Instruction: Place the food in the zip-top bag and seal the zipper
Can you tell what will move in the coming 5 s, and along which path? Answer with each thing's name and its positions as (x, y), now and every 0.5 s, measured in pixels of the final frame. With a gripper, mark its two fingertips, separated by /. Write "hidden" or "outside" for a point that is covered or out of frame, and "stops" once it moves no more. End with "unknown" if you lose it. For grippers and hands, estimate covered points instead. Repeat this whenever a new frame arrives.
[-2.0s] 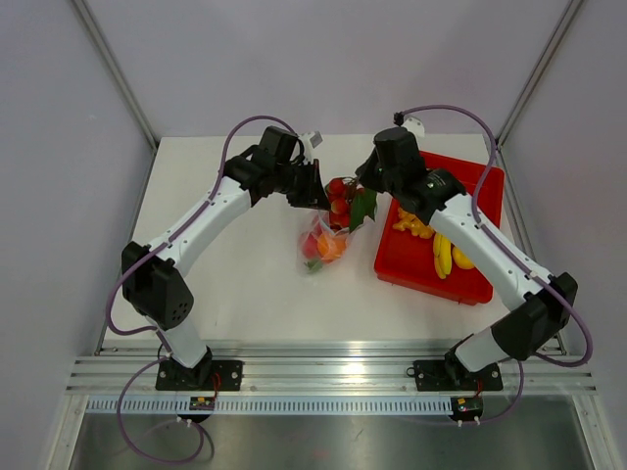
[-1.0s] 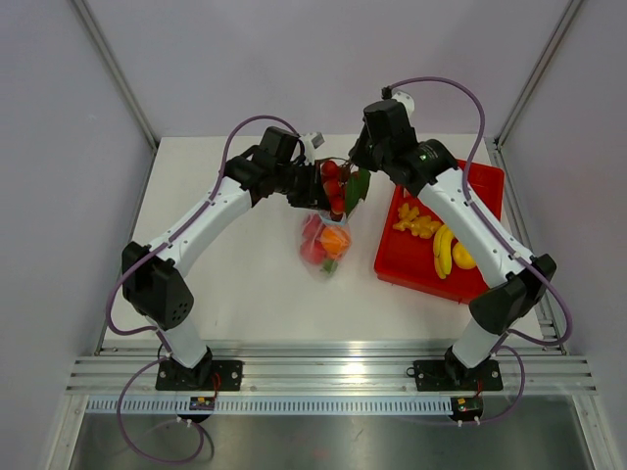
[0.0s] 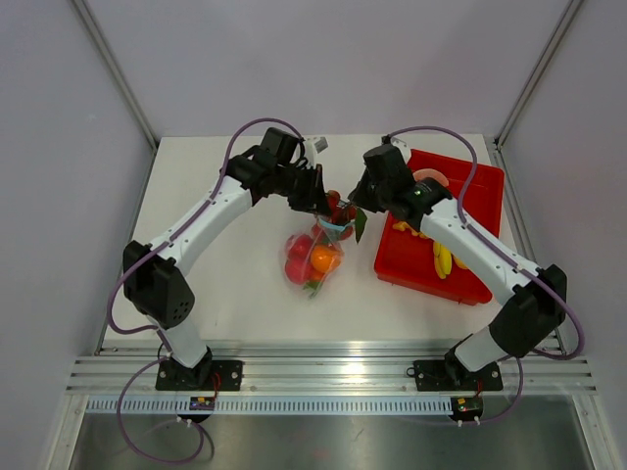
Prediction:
clear zip-top bag: (315, 255) (322, 244) (311, 244) (313, 247) (314, 246) (345, 238) stops
red lychee bunch with green leaves: (339, 214) (346, 213) (334, 227) (330, 235) (326, 239) (355, 232) stops
orange toy fruit: (325, 258) (328, 254) (313, 258) (314, 262) (312, 264) (341, 259) stops
robot's left gripper: (332, 213)/(332, 213) (338, 204)/(338, 204) (345, 210)/(345, 210) (345, 213)/(345, 213) (343, 214)/(343, 214) (348, 212)/(348, 212) (349, 213)/(349, 213) stops
robot's right gripper: (352, 197)/(352, 197) (360, 200)/(360, 200) (345, 211)/(345, 211) (338, 216)/(338, 216) (334, 223)/(337, 225) (355, 213)/(371, 220) (371, 228)/(372, 228) (350, 237)/(350, 237) (357, 223)/(358, 223) (346, 238)/(349, 238) (361, 220)/(367, 221)

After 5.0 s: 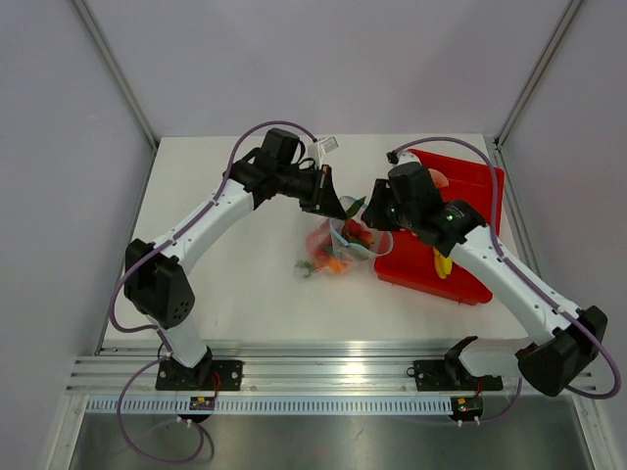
red lychee bunch with green leaves: (354, 235) (354, 236) (351, 240) (351, 241) (349, 241) (348, 242) (347, 242) (345, 239) (344, 239) stops
orange toy fruit: (337, 261) (337, 263) (336, 266) (337, 266) (334, 266) (332, 265) (332, 264) (328, 261) (326, 260) (324, 262) (321, 264)
robot's left gripper: (347, 217)/(347, 217) (346, 216)/(346, 216) (346, 219)/(346, 219) (348, 218)/(348, 218) (348, 219)/(348, 219) (347, 222)/(347, 222) (323, 207)/(338, 214) (317, 214)/(334, 229) (332, 221)/(350, 242) (353, 241)/(354, 242) (338, 253)/(338, 253)
robot's right gripper: (363, 217)/(370, 217) (347, 201)/(363, 206) (351, 216)/(351, 216) (349, 226)/(355, 228) (370, 214)/(395, 222) (384, 244)/(384, 244) (371, 235)/(371, 235) (363, 225)/(363, 225) (361, 225)/(361, 225) (359, 222)/(363, 225) (368, 211)/(388, 214)

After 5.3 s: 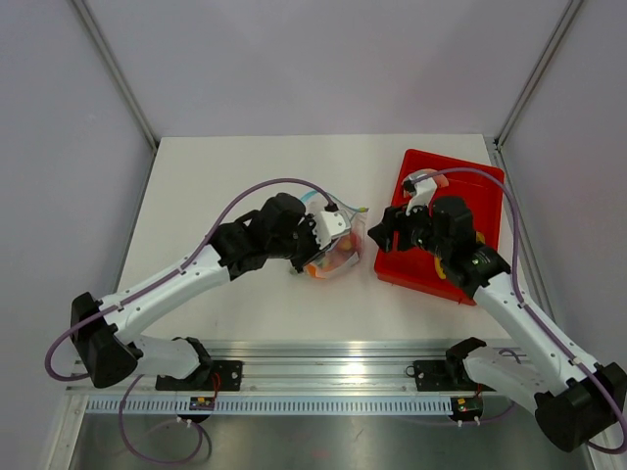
clear zip-top bag: (331, 236) (331, 237) (330, 237) (328, 237) (327, 241) (328, 244) (335, 244) (335, 244) (334, 245) stops
robot's left gripper: (325, 254)/(325, 254) (323, 254)/(323, 254) (320, 254)/(320, 254) (316, 250)/(316, 250) (308, 222)/(313, 235) (344, 202)/(345, 226) (360, 222)/(358, 238) (368, 223)/(366, 234) (368, 228)/(367, 230) (366, 225)/(366, 225) (343, 223)/(343, 223)
robot's right gripper: (370, 231)/(389, 223) (360, 230)/(375, 214) (353, 228)/(365, 212) (353, 222)/(353, 222) (355, 224)/(355, 224) (358, 228)/(358, 228) (359, 230)/(359, 230) (359, 231)/(359, 231) (362, 230)/(362, 230) (370, 226)/(370, 226) (372, 223)/(372, 223)

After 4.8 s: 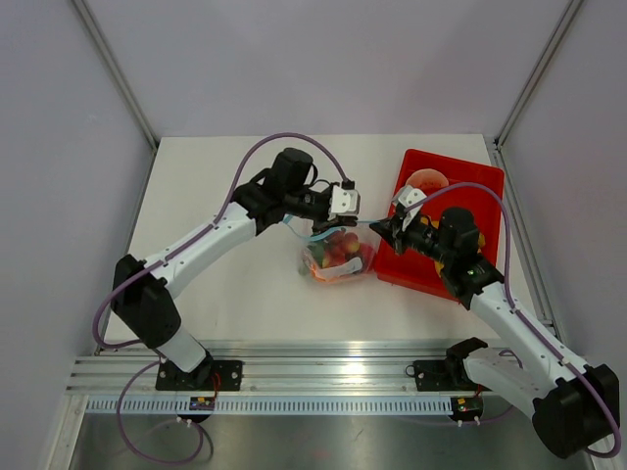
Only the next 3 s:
clear zip-top bag: (335, 250) (334, 250) (330, 241) (326, 233) (302, 217) (277, 200) (253, 186)
red lychee bunch with green leaves: (335, 249) (332, 246) (328, 236) (324, 228) (300, 212) (275, 195) (251, 183)
orange toy fruit: (323, 270) (320, 269) (315, 261) (311, 254) (290, 237) (268, 221) (250, 208)
robot's left gripper: (356, 222)/(356, 223) (322, 225)/(322, 225) (298, 208)/(298, 208) (274, 204)/(274, 204) (263, 201)/(263, 202) (236, 151)/(237, 151) (230, 151)/(240, 159)
robot's right gripper: (372, 223)/(372, 223) (371, 221)/(371, 221) (372, 217)/(372, 217) (375, 214)/(375, 214) (365, 207)/(365, 207) (356, 116)/(356, 116) (352, 141)/(352, 140)

